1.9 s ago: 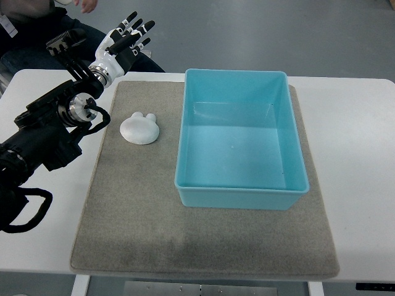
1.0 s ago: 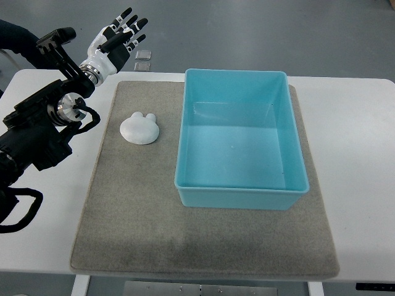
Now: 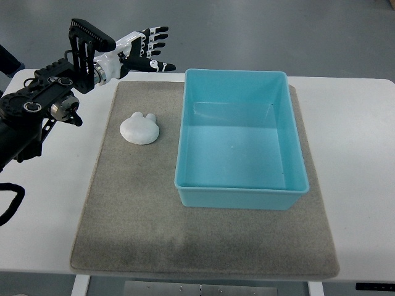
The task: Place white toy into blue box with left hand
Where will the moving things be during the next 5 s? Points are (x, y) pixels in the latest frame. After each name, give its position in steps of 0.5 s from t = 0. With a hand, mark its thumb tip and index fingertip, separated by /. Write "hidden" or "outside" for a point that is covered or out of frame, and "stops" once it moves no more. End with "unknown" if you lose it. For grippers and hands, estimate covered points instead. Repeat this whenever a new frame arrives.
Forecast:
white bunny plush toy: (139, 129) (139, 129) (139, 129) (139, 129) (139, 129) (139, 129) (138, 126) (141, 109) (160, 88) (191, 82) (215, 93)
black and white robot hand: (175, 68)/(167, 28) (165, 97)/(173, 52) (154, 118)/(173, 73) (144, 133)/(168, 92) (133, 147)/(163, 110) (131, 144)/(157, 121) (134, 136)/(151, 117) (140, 117)/(152, 99) (158, 97)/(171, 78) (189, 90)/(202, 70) (213, 102)/(226, 81)

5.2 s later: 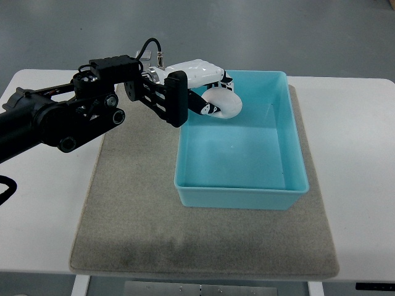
white bunny plush toy: (222, 102) (230, 127) (224, 125) stops
black and white robot hand: (220, 110)/(233, 90) (216, 124)/(243, 93) (214, 112)/(243, 69) (188, 81)/(201, 32) (165, 62)/(163, 8) (152, 37)/(129, 2) (146, 29)/(124, 6) (145, 19)/(126, 5) (141, 16)/(125, 1) (131, 16)/(115, 3) (133, 15)/(117, 3)

